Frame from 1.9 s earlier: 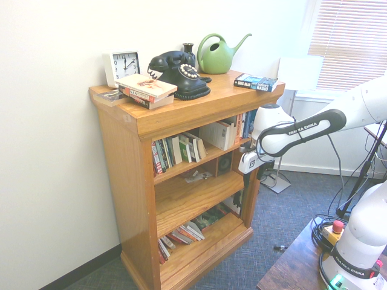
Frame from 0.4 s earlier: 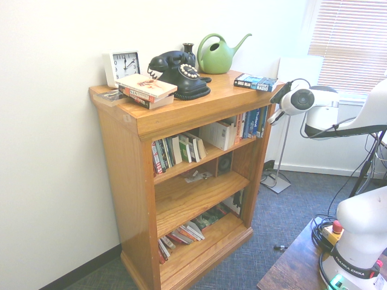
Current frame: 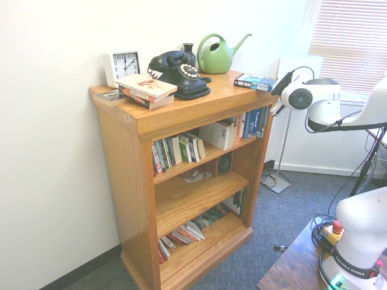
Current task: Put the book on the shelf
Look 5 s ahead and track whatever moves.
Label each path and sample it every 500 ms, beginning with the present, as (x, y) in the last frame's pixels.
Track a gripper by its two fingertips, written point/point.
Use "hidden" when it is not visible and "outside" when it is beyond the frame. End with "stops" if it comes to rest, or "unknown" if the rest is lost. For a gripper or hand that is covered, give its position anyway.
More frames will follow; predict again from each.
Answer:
blue paperback book: (256, 83) (256, 83) (256, 83) (256, 83) (256, 83) (256, 83) (257, 83) (261, 82) (264, 82) (263, 95) (259, 116)
robot gripper: (271, 100)/(280, 85) (272, 97)/(281, 82) (271, 97)/(279, 81) (267, 96)/(275, 81) (266, 94)/(273, 79) (266, 92)/(272, 80) (268, 90)/(272, 84) (271, 91)/(275, 85) (274, 92)/(278, 86) (272, 104)/(275, 98) (266, 123)/(270, 118)

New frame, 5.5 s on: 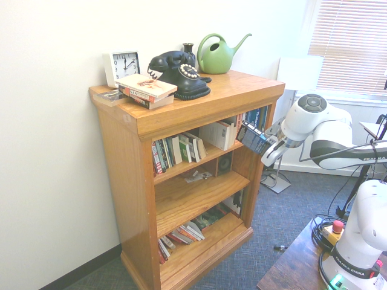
blue paperback book: (255, 138) (243, 147) (235, 147) (226, 146) (217, 144) (211, 143) (205, 143) (201, 142) stops
robot gripper: (260, 143)/(264, 138) (248, 151)/(252, 147) (239, 151)/(243, 147) (230, 150)/(234, 146) (220, 148)/(224, 143) (213, 147)/(217, 142) (207, 145)/(211, 141) (202, 145)/(207, 139) (195, 145)/(208, 136) (200, 149)/(214, 138) (205, 152)/(218, 141)

